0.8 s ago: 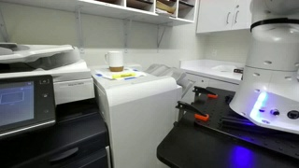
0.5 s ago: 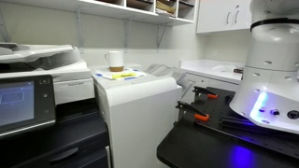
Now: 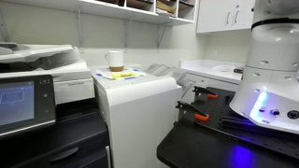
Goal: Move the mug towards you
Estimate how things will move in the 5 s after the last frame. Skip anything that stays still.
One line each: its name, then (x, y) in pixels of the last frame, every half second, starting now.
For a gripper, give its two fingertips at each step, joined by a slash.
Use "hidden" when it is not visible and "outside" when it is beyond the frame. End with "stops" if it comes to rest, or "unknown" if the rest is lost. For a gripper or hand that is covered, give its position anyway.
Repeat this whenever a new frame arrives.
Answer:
white mug with brown base: (115, 61) (115, 61) (115, 61) (115, 61) (115, 61) (115, 61) (116, 60) (118, 59) (113, 59) (109, 62) (105, 67)
gripper: (119, 6)/outside (122, 20)/(104, 17) (118, 37)/(101, 36) (115, 45)/(99, 43) (117, 50)/(101, 50) (113, 56)/(104, 55) (111, 55)/(109, 55) (112, 54)/(111, 54) (106, 51)/(104, 51) (99, 54)/(97, 54) (97, 57)/(95, 57)

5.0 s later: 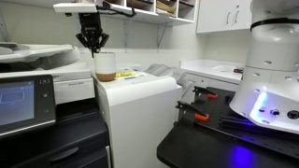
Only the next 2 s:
white mug with brown base: (105, 67) (109, 62) (125, 58) (126, 63) (126, 67)
gripper: (97, 57)/(95, 57) (99, 53)/(97, 53) (116, 49)/(114, 49) (118, 53)/(116, 53) (118, 58)/(116, 58)

